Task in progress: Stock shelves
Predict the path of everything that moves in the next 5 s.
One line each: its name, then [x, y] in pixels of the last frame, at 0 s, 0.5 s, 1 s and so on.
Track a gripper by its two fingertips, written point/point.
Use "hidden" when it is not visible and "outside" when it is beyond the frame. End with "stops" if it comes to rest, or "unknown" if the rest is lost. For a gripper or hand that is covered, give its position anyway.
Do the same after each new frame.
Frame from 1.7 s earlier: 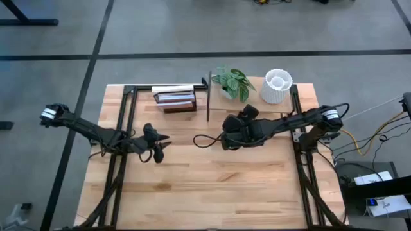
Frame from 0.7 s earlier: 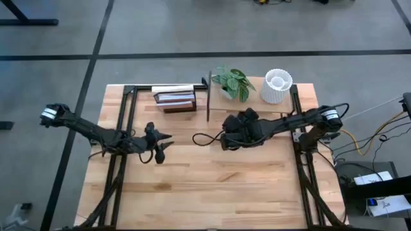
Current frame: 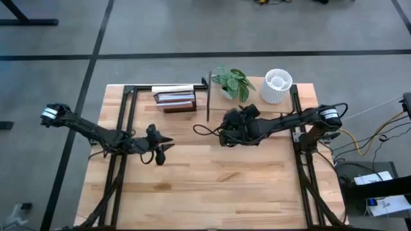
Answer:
right gripper: [227, 110]/[239, 105] [226, 105]/[238, 101] [224, 100]/[237, 97] [223, 96]/[237, 94] [222, 96]/[238, 95] [222, 96]/[239, 96] [223, 93]/[238, 94] [223, 90]/[238, 93] [224, 89]/[237, 92] [222, 93]/[233, 93] [221, 94]/[231, 93]

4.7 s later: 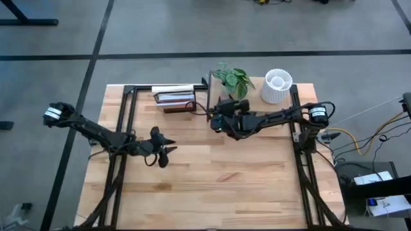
right gripper: [220, 96]/[231, 94] [222, 94]/[232, 92] [223, 92]/[234, 89] [225, 90]/[235, 86] [228, 92]/[236, 87] [229, 91]/[237, 87] [229, 92]/[237, 87] [228, 97]/[237, 92] [228, 99]/[236, 94] [229, 101]/[238, 96] [229, 105]/[240, 98]

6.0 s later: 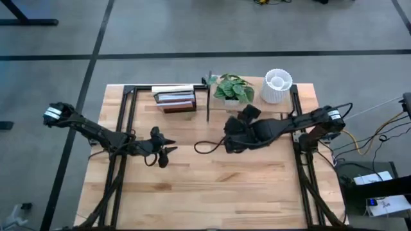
right gripper: [231, 117]/[242, 110] [228, 115]/[241, 109] [225, 114]/[240, 107] [223, 112]/[239, 105] [223, 108]/[240, 102] [226, 102]/[242, 99] [228, 99]/[243, 98] [226, 98]/[243, 96] [225, 96]/[243, 95] stops

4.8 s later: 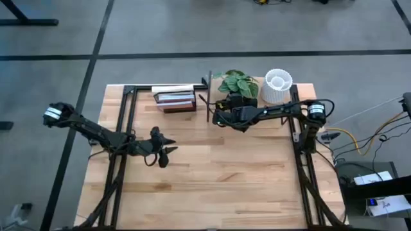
green plant in white pot: [237, 87] [236, 88] [234, 93] [228, 110] [225, 134] [215, 167] [207, 173] [203, 160] [202, 153] stops
right gripper: [228, 94]/[241, 93] [227, 96]/[241, 95] [226, 102]/[240, 100] [224, 123]/[237, 117] [222, 148]/[234, 140] [217, 179]/[227, 170] [209, 184]/[219, 175] [204, 171]/[213, 163] [202, 164]/[212, 156] [201, 164]/[211, 156] [203, 162]/[215, 153]

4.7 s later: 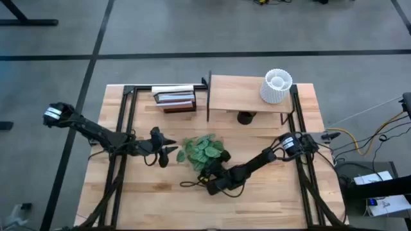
left gripper: [177, 142]/[179, 147] [177, 142]/[179, 147] [177, 142]/[179, 146] [177, 142]/[179, 146] [177, 142]/[179, 146] [177, 142]/[179, 146] [178, 142]/[179, 146] [178, 142]/[179, 146] [176, 138]/[178, 143] [175, 133]/[177, 138] [175, 132]/[177, 137]
right gripper: [200, 164]/[211, 156] [205, 160]/[218, 152] [210, 157]/[224, 147] [228, 160]/[240, 145] [239, 158]/[251, 143] [237, 157]/[248, 143] [236, 146]/[247, 132] [240, 135]/[253, 125] [245, 133]/[261, 129] [245, 128]/[261, 128] [242, 123]/[258, 124]

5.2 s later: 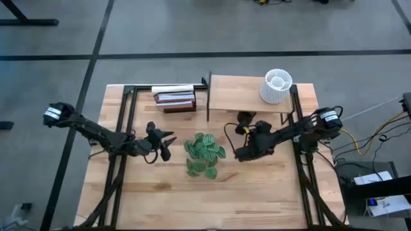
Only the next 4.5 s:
right gripper: [241, 121]/[257, 122] [240, 119]/[256, 120] [239, 117]/[255, 117] [239, 115]/[255, 115] [238, 115]/[254, 115] [238, 114]/[253, 114] [238, 114]/[254, 114] [237, 112]/[252, 112] [236, 111]/[251, 112] [235, 111]/[249, 113]

